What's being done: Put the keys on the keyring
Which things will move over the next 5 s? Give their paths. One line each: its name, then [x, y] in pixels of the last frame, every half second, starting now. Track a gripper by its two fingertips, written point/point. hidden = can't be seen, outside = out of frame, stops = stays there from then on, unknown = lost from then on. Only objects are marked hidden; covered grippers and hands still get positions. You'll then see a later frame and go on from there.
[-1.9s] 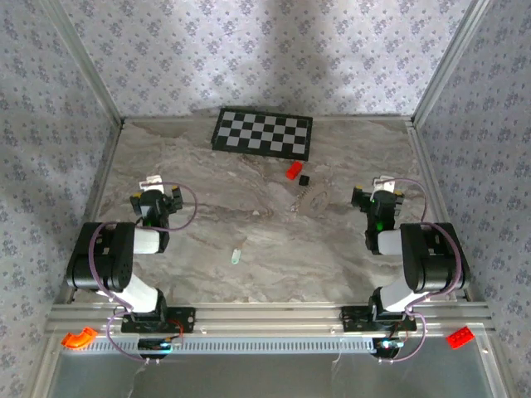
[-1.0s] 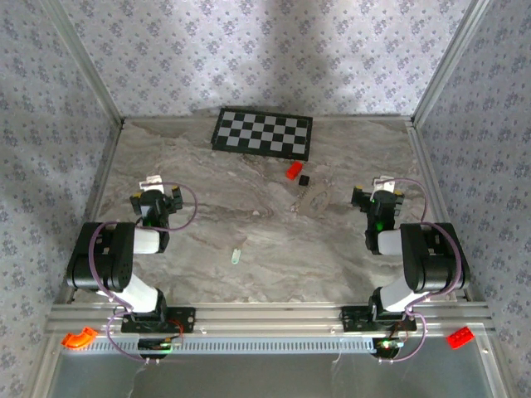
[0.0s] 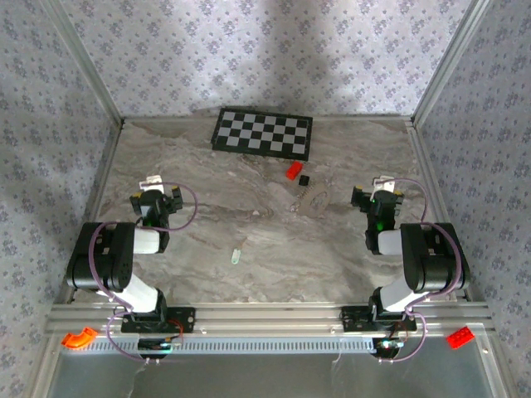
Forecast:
robot's left gripper: [141, 194]/[170, 188] [141, 194]/[170, 188] [142, 195]/[170, 188] [142, 194]/[171, 188] [140, 184]/[170, 179] [157, 180]/[187, 174] [179, 196]/[207, 190] [205, 207]/[231, 207] [228, 211]/[252, 215] [229, 216]/[251, 221] [241, 216]/[258, 220]
robot's right gripper: [362, 187]/[391, 192] [362, 187]/[391, 192] [361, 187]/[390, 192] [364, 186]/[393, 191] [353, 180]/[384, 182] [329, 194]/[360, 191] [322, 206]/[352, 202] [311, 219]/[340, 212] [299, 225]/[324, 216] [294, 222]/[311, 215] [293, 215]/[307, 210]

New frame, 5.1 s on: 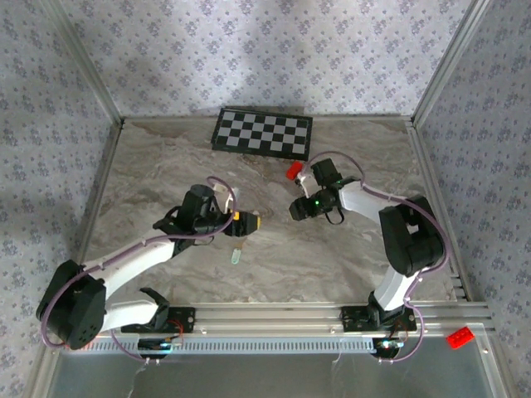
robot's left gripper: [242, 216]/[259, 220] [245, 212]/[261, 215] [244, 211]/[259, 214] [241, 211]/[257, 213] [235, 212]/[251, 216] [233, 213]/[249, 217] [230, 212]/[246, 215] [230, 213]/[245, 217] [230, 212]/[245, 215] [229, 214]/[244, 217] [223, 216]/[238, 218]
robot's right gripper: [293, 214]/[306, 209] [288, 215]/[300, 210] [285, 216]/[295, 211] [282, 223]/[290, 218] [281, 222]/[292, 215] [287, 234]/[294, 224] [290, 232]/[294, 223] [289, 227]/[292, 221] [289, 224]/[289, 223] [282, 219]/[285, 214] [281, 222]/[286, 214]

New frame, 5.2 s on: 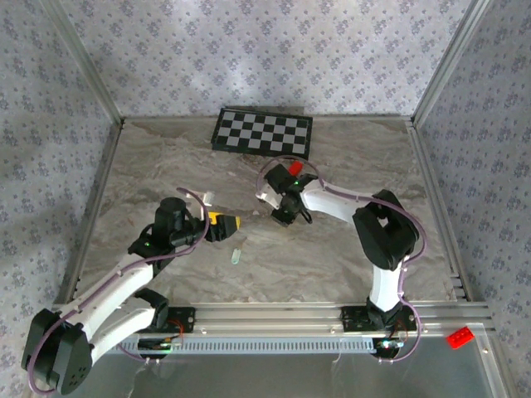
metal keyring plate with small rings: hidden hidden hidden hidden hidden hidden [278, 239] [271, 246] [269, 252] stops
robot's left gripper: [223, 216]/[238, 218] [222, 216]/[237, 218] [222, 215]/[236, 218] [221, 215]/[236, 217] [223, 216]/[237, 220] [234, 212]/[246, 220] [255, 221]/[260, 230] [265, 232]/[267, 239] stops
robot's right gripper: [281, 219]/[286, 211] [284, 222]/[289, 214] [286, 222]/[289, 217] [289, 218]/[289, 218] [287, 216]/[287, 216] [283, 220]/[283, 220] [281, 226]/[281, 226] [278, 230]/[278, 230] [275, 234]/[275, 234] [274, 237]/[274, 236] [274, 239]/[274, 238]

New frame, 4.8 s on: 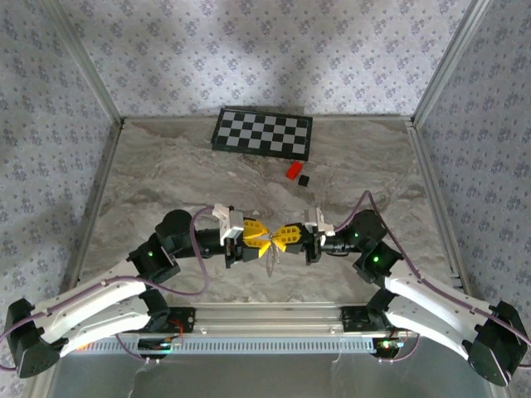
robot's left gripper: [268, 231]/[270, 241] [270, 235]/[271, 238] [271, 235]/[271, 235] [267, 235]/[267, 235] [265, 236]/[265, 236] [268, 238]/[268, 238] [268, 240]/[268, 240] [268, 240]/[268, 241] [268, 240]/[268, 241] [262, 224]/[269, 252] [258, 227]/[263, 248]
robot's right gripper: [273, 239]/[273, 238] [274, 239]/[274, 239] [274, 239]/[274, 237] [281, 243]/[282, 232] [279, 250]/[280, 238] [274, 248]/[276, 236] [273, 244]/[274, 237] [273, 242]/[273, 237] [272, 243]/[273, 239] [274, 241]/[274, 240] [274, 236]/[274, 236]

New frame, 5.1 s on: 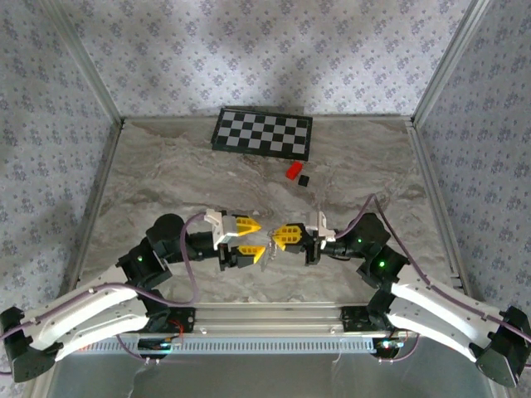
robot's left gripper: [260, 227]/[264, 246] [267, 229]/[269, 240] [269, 233]/[270, 238] [269, 236]/[270, 237] [267, 238]/[267, 238] [262, 237]/[262, 238] [263, 239]/[263, 239] [264, 240]/[264, 241] [265, 241]/[265, 241] [262, 234]/[264, 242] [257, 228]/[260, 240]
robot's right gripper: [274, 236]/[274, 236] [274, 239]/[274, 239] [273, 240]/[273, 239] [272, 239]/[272, 239] [276, 247]/[277, 235] [276, 247]/[277, 236] [270, 247]/[271, 237] [268, 244]/[269, 236] [269, 244]/[270, 239] [268, 241]/[268, 240] [268, 233]/[268, 233]

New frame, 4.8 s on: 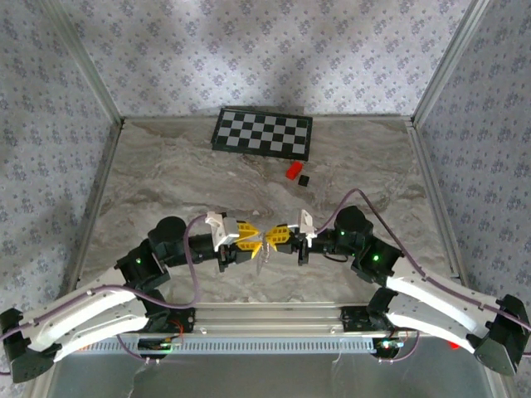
metal keyring plate with small rings: [263, 255] [265, 255] [268, 255] [267, 256] [265, 257] [264, 258] [263, 260] [265, 261] [266, 260] [260, 255] [242, 250]
robot's left gripper: [258, 232]/[261, 242] [257, 227]/[260, 240] [262, 234]/[264, 242] [263, 236]/[264, 242] [264, 236]/[264, 239] [262, 238]/[263, 239] [263, 240]/[263, 240] [264, 239]/[265, 244] [263, 243]/[263, 243] [257, 234]/[257, 234] [238, 226]/[238, 226]
robot's right gripper: [266, 237]/[266, 237] [269, 236]/[269, 236] [269, 238]/[269, 238] [268, 240]/[268, 239] [266, 240]/[266, 240] [266, 241]/[266, 240] [266, 243]/[266, 242] [267, 244]/[267, 244] [267, 246]/[267, 246] [273, 253]/[276, 229] [273, 246]/[283, 225]

